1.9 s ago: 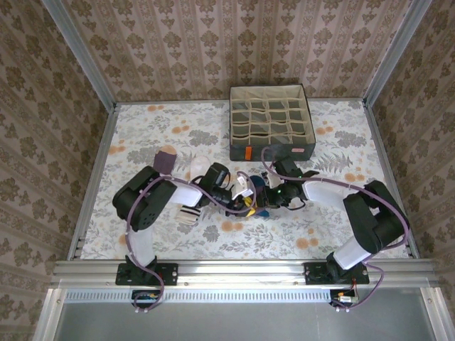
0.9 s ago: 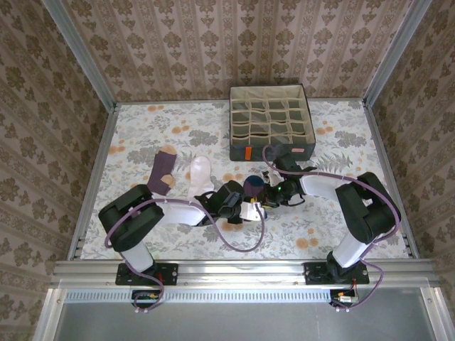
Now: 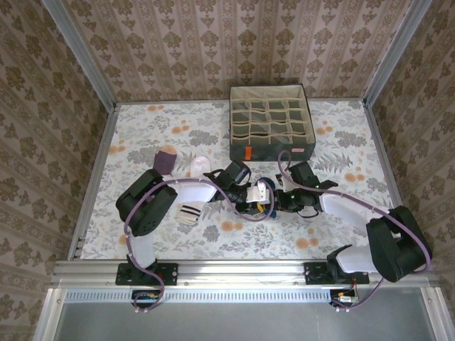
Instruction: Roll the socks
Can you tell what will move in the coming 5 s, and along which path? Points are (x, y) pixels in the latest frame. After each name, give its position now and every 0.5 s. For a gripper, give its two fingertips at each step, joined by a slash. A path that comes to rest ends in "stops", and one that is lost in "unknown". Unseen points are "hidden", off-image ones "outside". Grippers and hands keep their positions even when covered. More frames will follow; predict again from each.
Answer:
robot's left gripper: (261, 208)/(261, 210) (263, 208)/(263, 209) (263, 209)/(263, 210) (254, 210)/(254, 214) (256, 207)/(255, 218) (260, 212)/(260, 212) (265, 214)/(265, 214) (264, 212)/(264, 212) (257, 209)/(258, 213) (257, 210)/(257, 222) (261, 213)/(261, 213)

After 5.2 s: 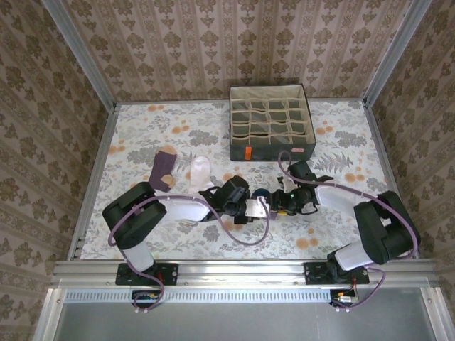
robot's left gripper: (260, 212)/(260, 213) (263, 211)/(263, 211) (261, 210)/(261, 211) (254, 205)/(256, 212) (260, 209)/(259, 219) (262, 209)/(262, 211) (264, 210)/(264, 210) (266, 209)/(266, 209) (265, 208)/(265, 209) (260, 208)/(260, 214) (259, 208)/(258, 219)
robot's right gripper: (266, 209)/(275, 211) (268, 209)/(277, 211) (266, 209)/(268, 209) (264, 210)/(265, 210) (264, 210)/(265, 211) (266, 208)/(267, 208) (268, 206)/(276, 209) (273, 206)/(282, 208) (271, 207)/(272, 207) stops

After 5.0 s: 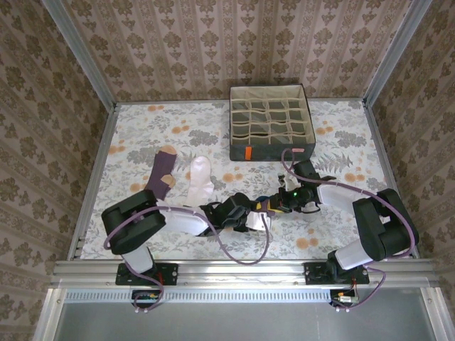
robot's left gripper: (259, 208)/(258, 219) (260, 208)/(260, 212) (265, 207)/(265, 209) (264, 207)/(265, 209) (256, 206)/(258, 217) (261, 203)/(262, 215) (264, 205)/(264, 206) (262, 199)/(262, 199) stops
robot's right gripper: (269, 208)/(269, 209) (267, 207)/(274, 209) (270, 205)/(279, 207) (270, 205)/(275, 207) (269, 207)/(271, 207) (269, 207)/(271, 207) (272, 201)/(285, 206) (275, 199)/(287, 208) (269, 194)/(280, 204) (265, 191)/(275, 203) (263, 190)/(271, 200)

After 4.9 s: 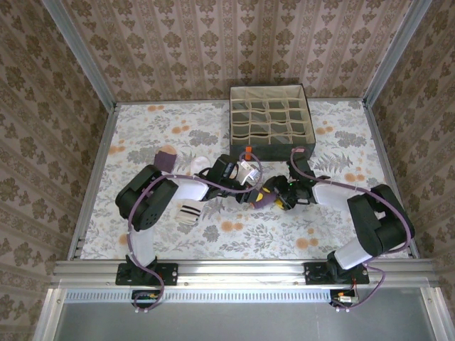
purple sock with teal toe: (264, 198) (262, 197) (259, 188) (255, 149) (251, 117) (245, 115) (240, 114) stops
robot's left gripper: (260, 196)/(260, 196) (260, 196)/(260, 196) (249, 192)/(258, 205) (224, 159)/(241, 174) (210, 134)/(226, 140) (224, 132)/(233, 133) (229, 141)/(235, 142) (226, 141)/(233, 141) (220, 138)/(226, 138) (198, 144)/(205, 144) (188, 205)/(194, 205)
robot's right gripper: (263, 190)/(273, 202) (262, 190)/(267, 197) (256, 184)/(260, 186) (261, 148)/(265, 148) (250, 109)/(255, 108) (241, 102)/(244, 100) (239, 110)/(243, 108) (236, 119)/(247, 113) (241, 104)/(254, 100) (234, 115)/(248, 112) (222, 182)/(233, 173)

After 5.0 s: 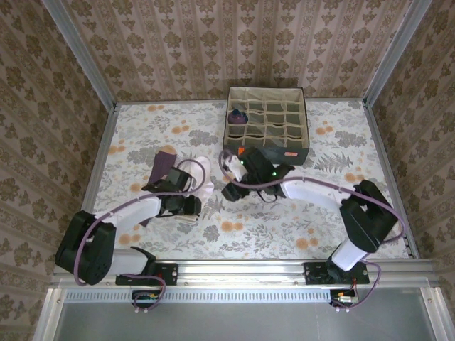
white sock with black stripes: (198, 190) (208, 188) (211, 186) (211, 187) (213, 188) (219, 190) (224, 194) (225, 195) (227, 193) (226, 190) (225, 189)
robot's left gripper: (191, 208)/(196, 208) (213, 204)/(218, 205) (194, 199)/(200, 199) (180, 205)/(186, 204) (180, 205)/(187, 205) (203, 202)/(208, 207) (218, 213)/(222, 222) (228, 219)/(230, 225) (231, 220)/(231, 220) (232, 214)/(232, 214) (232, 213)/(232, 213)
robot's right gripper: (225, 191)/(235, 181) (236, 216)/(243, 202) (226, 222)/(229, 204) (217, 222)/(216, 204) (217, 217)/(217, 214) (232, 216)/(232, 215) (235, 222)/(235, 222) (235, 224)/(235, 223) (238, 222)/(244, 218) (238, 213)/(245, 209) (239, 211)/(242, 210)

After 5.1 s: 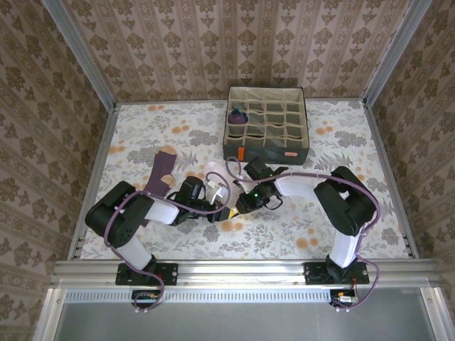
white sock with black stripes: (225, 188) (224, 187) (225, 187) (228, 188) (232, 190) (238, 189) (239, 193) (239, 193) (238, 192) stops
robot's left gripper: (232, 213)/(232, 213) (219, 200)/(222, 204) (231, 213)/(231, 215) (235, 214)/(235, 217) (239, 211)/(239, 218) (243, 213)/(243, 213) (244, 217)/(244, 217) (243, 217)/(243, 217) (240, 214)/(240, 214) (239, 213)/(239, 213) (233, 207)/(235, 211)
robot's right gripper: (239, 211)/(241, 210) (239, 210)/(241, 210) (240, 211)/(242, 210) (244, 212)/(246, 212) (247, 214)/(249, 213) (254, 216)/(261, 215) (250, 206)/(254, 206) (245, 210)/(249, 210) (244, 213)/(249, 212) (245, 213)/(246, 213) (243, 213)/(244, 213)

